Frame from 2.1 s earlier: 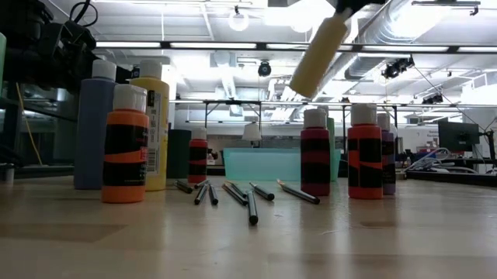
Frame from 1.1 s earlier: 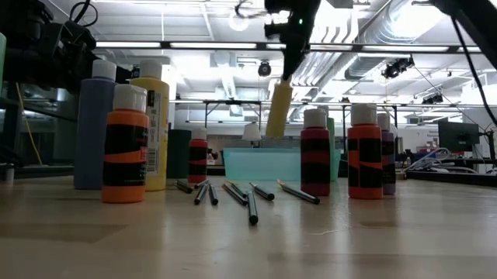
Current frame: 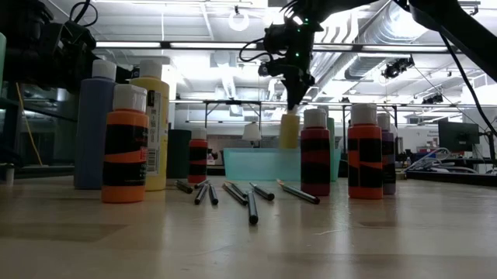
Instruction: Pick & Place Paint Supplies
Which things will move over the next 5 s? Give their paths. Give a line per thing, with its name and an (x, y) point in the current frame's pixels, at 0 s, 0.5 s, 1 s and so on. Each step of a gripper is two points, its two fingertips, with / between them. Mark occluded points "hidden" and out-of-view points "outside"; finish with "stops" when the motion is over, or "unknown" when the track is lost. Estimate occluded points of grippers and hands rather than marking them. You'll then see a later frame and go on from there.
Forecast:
robot's right gripper: (292, 110)/(294, 110) (294, 116)/(295, 117) (297, 119)/(299, 120) (296, 119)/(299, 119) (308, 98)/(312, 99) (300, 57)/(305, 62) (326, 80)/(330, 83) (298, 106)/(300, 107) (304, 110)/(303, 108) (324, 71)/(326, 75) (323, 66)/(326, 72)

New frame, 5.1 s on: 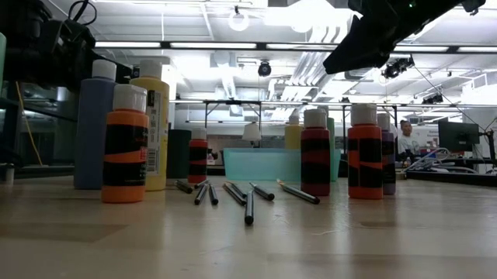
robot's left gripper: (136, 88)/(130, 77) (137, 71)/(134, 60) (124, 78)/(129, 72) (120, 94)/(127, 93) (115, 97)/(128, 97) (110, 116)/(123, 117) (108, 132)/(120, 134) (107, 142)/(119, 146) (116, 146)/(128, 152) (118, 149)/(132, 155) (122, 149)/(137, 155)
robot's right gripper: (323, 66)/(326, 72) (322, 65)/(325, 71) (317, 55)/(319, 61) (317, 54)/(319, 62) (319, 57)/(321, 64) stops

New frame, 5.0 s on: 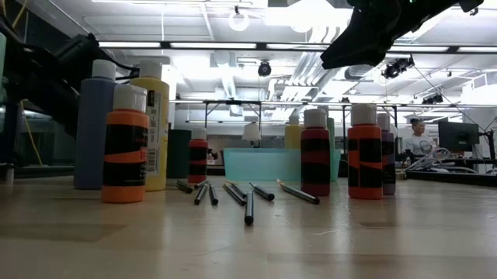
white paint bottle: hidden hidden hidden (150, 71) (172, 65) (208, 57) (224, 67) stops
robot's left gripper: (122, 149)/(137, 155) (123, 149)/(132, 154) (132, 131)/(140, 135) (142, 97)/(148, 97) (164, 69)/(170, 68) (208, 71)/(213, 69) (223, 80)/(227, 78) stops
robot's right gripper: (320, 60)/(322, 67) (320, 60)/(322, 67) (320, 60)/(322, 67) (309, 35)/(310, 45) (302, 4)/(303, 14) (265, 13)/(266, 18) (239, 14)/(243, 20) (224, 27)/(228, 32) (218, 30)/(222, 36) (220, 32)/(222, 36) (234, 32)/(237, 36)

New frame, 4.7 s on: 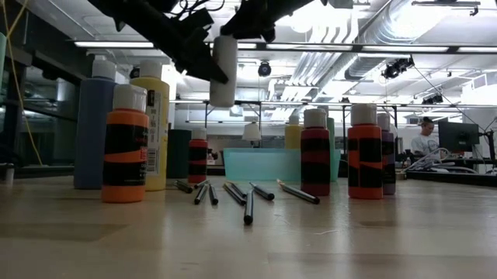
white paint bottle: (224, 68) (228, 64) (228, 64) (238, 70) (259, 108) (275, 132) (286, 142) (293, 146) stops
robot's left gripper: (221, 81)/(226, 80) (223, 78)/(227, 77) (223, 78)/(227, 77) (216, 77)/(225, 75) (190, 77)/(202, 74) (189, 85)/(202, 83) stops
robot's right gripper: (224, 35)/(227, 39) (234, 30)/(237, 35) (232, 27)/(235, 32) (239, 38)/(243, 42) (256, 72)/(261, 74) (270, 105)/(276, 106) (282, 111)/(289, 111) (289, 115)/(296, 115) (291, 118)/(300, 118) (283, 117)/(299, 118) (281, 88)/(296, 92)

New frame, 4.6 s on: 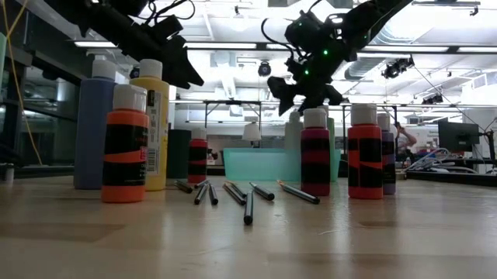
robot's left gripper: (189, 86)/(202, 83) (187, 90)/(200, 88) (160, 97)/(169, 96) (130, 115)/(130, 105) (123, 130)/(129, 113) (127, 77)/(129, 49) (120, 56)/(107, 16) (56, 37)/outside outside outside outside
robot's right gripper: (279, 114)/(295, 116) (285, 82)/(299, 86) (318, 57)/(331, 57) (329, 42)/(341, 43) (330, 39)/(342, 39) (330, 40)/(342, 41) (341, 49)/(352, 49) stops

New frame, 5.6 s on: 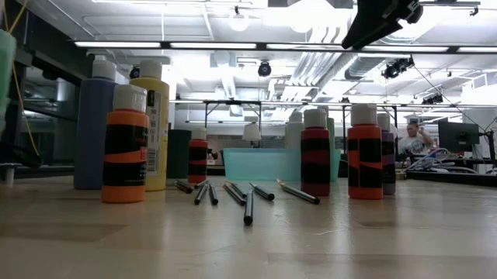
green paint bottle: (3, 97) (19, 105) (19, 105) (30, 78) (51, 47) (115, 11) (194, 4) (215, 23) (225, 42) stops
robot's left gripper: outside (9, 156)/outside (38, 135)/outside (46, 140)/(20, 143) (58, 74)/(35, 64) (129, 21)/(117, 6) (199, 5)/outside (219, 42)/(221, 37) (225, 66)/(227, 63) stops
robot's right gripper: (343, 47)/(354, 47) (343, 47)/(354, 48) (343, 47)/(354, 48) (343, 47)/(354, 48) (334, 40)/(344, 43) outside/(306, 2) outside outside outside/(239, 0) outside/(222, 6) outside/(219, 6)

